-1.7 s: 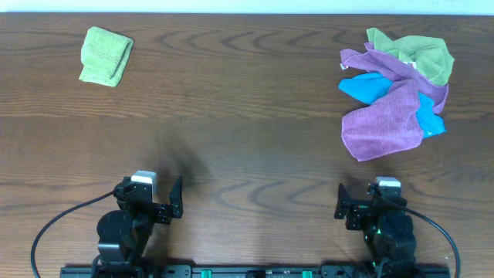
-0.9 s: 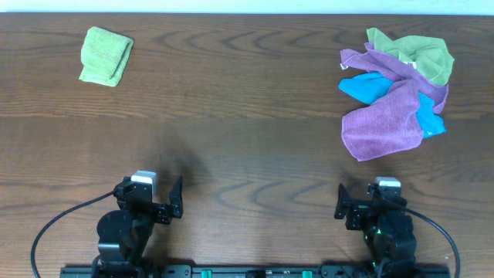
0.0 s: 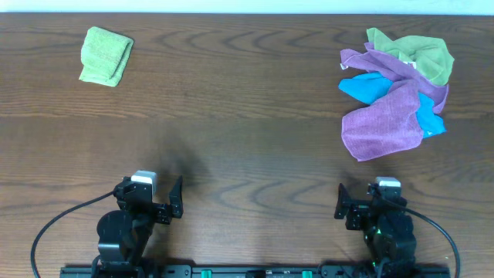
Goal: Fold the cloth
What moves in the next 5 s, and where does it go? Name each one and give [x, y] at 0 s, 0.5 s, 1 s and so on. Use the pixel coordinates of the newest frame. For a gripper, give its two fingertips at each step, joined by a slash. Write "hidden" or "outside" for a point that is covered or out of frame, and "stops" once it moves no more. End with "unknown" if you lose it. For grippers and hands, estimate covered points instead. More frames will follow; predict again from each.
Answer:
purple cloth: [385, 124] [385, 124] [385, 124] [385, 124] [384, 124] [369, 103] [310, 86] [272, 103] [243, 126] [274, 128] [287, 127]
robot's right gripper: [341, 185]/[380, 187] [346, 164]/[387, 166] [365, 146]/[408, 153] [414, 95]/[454, 113] [394, 74]/[424, 85] [394, 62]/[394, 62] [280, 54]/[280, 54] [267, 67]/[267, 67] [212, 98]/[212, 98] [263, 99]/[292, 91] [245, 132]/[274, 115]

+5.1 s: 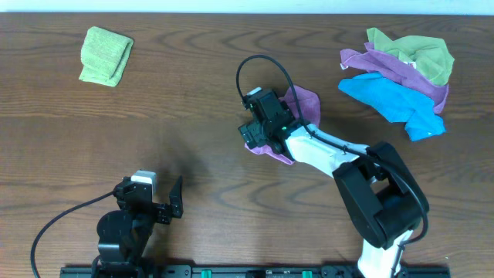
purple cloth: [287, 127] [287, 126] [284, 126] [282, 127] [255, 124] [226, 120] stops
robot's left gripper: [145, 171]/[181, 179] [145, 171]/[181, 179] [145, 171]/[181, 179] [145, 171]/[181, 179] [145, 171]/[181, 179] [145, 171]/[181, 179] [145, 171]/[181, 179] [145, 171]/[181, 179] [148, 171]/[183, 179] [174, 179]/[197, 184] [179, 169]/[204, 178]
robot's right gripper: [248, 129]/[276, 112] [252, 116]/[275, 102] [259, 129]/[277, 117] [266, 125]/[266, 125] [201, 109]/[208, 101] [238, 117]/[260, 101] [222, 148]/[239, 132] [213, 155]/[230, 136] [261, 155]/[288, 138] [277, 190]/[311, 175] [271, 175]/[304, 161]

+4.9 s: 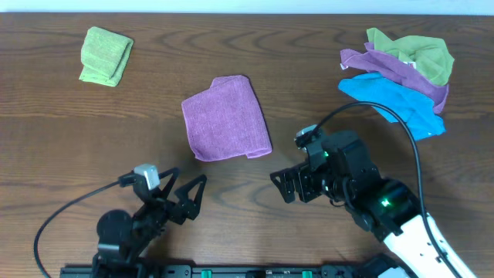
purple cloth: [226, 120] [226, 120] [226, 120] [225, 121] [214, 134] [213, 133] [213, 133] [213, 133] [212, 126] [210, 127] [207, 142]
robot's left gripper: [179, 170]/[203, 181] [181, 148]/[212, 149] [193, 165]/[218, 156] [207, 159]/[210, 157] [182, 161]/[183, 161] [179, 157]/[180, 156] [179, 157]/[180, 156] [181, 156]/[182, 156] [183, 156]/[184, 156] [181, 171]/[182, 171] [182, 180]/[182, 180]
robot's right gripper: [271, 177]/[305, 162] [292, 165]/[327, 156] [302, 167]/[338, 162] [303, 172]/[338, 167] [302, 171]/[333, 166] [247, 184]/[278, 167] [236, 181]/[268, 164] [236, 177]/[268, 164] [260, 158]/[294, 150] [268, 105]/[305, 101] [251, 100]/[279, 92]

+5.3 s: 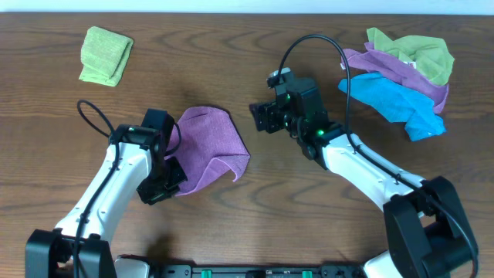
purple cloth: [205, 150] [204, 150] [204, 149] [204, 149] [204, 149] [205, 147] [230, 122] [235, 107] [242, 114] [258, 142] [263, 153]
robot's left gripper: [175, 192]/[175, 191] [170, 190]/[171, 190] [172, 183]/[172, 183] [172, 182]/[172, 182] [172, 182]/[172, 181] [173, 179]/[173, 178] [185, 110]/[185, 110] [185, 90]/[186, 90] [186, 100]/[187, 100] [186, 140]/[187, 139] [197, 152]/[219, 143]
robot's right gripper: [249, 107]/[274, 99] [225, 126]/[242, 117] [238, 161]/[255, 148] [223, 181]/[242, 160] [230, 181]/[245, 164] [251, 160]/[251, 160] [280, 103]/[280, 103] [290, 86]/[290, 86] [291, 91]/[291, 91] [286, 134]/[286, 134] [292, 130]/[292, 130]

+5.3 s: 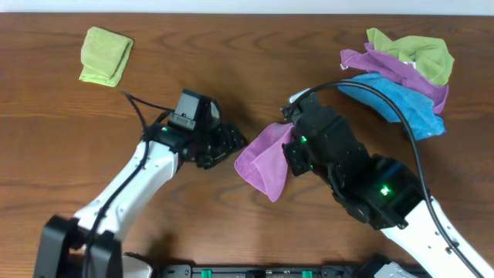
purple cloth: [266, 159] [266, 159] [266, 159] [266, 160] [262, 158] [253, 153] [240, 151] [233, 170] [236, 137] [238, 119] [239, 113]
robot's left gripper: [231, 153]/[249, 142] [241, 176]/[254, 158] [248, 169]/[258, 148] [260, 168]/[266, 155] [260, 163]/[260, 163] [220, 152]/[220, 152] [192, 157]/[192, 156] [174, 171]/[175, 171] [178, 106]/[178, 106] [166, 73]/[186, 53] [186, 129]/[194, 124]
robot's right gripper: [292, 130]/[292, 130] [293, 130]/[293, 130] [293, 129]/[293, 129] [293, 129]/[293, 129] [293, 129]/[293, 129] [273, 124]/[273, 124] [276, 137]/[276, 137] [274, 156]/[274, 156] [275, 93]/[275, 93] [257, 61]/[287, 48] [282, 99]/[282, 99]

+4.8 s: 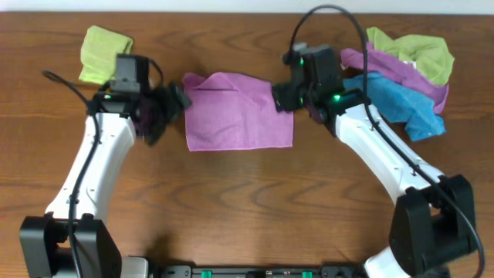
purple cloth: [239, 113] [239, 113] [238, 113] [235, 117] [233, 123] [231, 129] stops
robot's left gripper: [167, 128]/[191, 106] [193, 126]/[193, 125] [196, 135]/[196, 135] [196, 145]/[196, 145] [190, 173]/[190, 172] [179, 153]/[180, 152] [161, 176]/[180, 166] stops
robot's right gripper: [274, 94]/[299, 86] [276, 101]/[276, 101] [278, 120]/[278, 120] [280, 135]/[280, 135] [278, 170]/[278, 170] [255, 126]/[267, 119] [247, 132]/[258, 122] [247, 132]/[258, 123] [256, 122]/[262, 117] [257, 124]/[264, 118] [251, 125]/[258, 119]

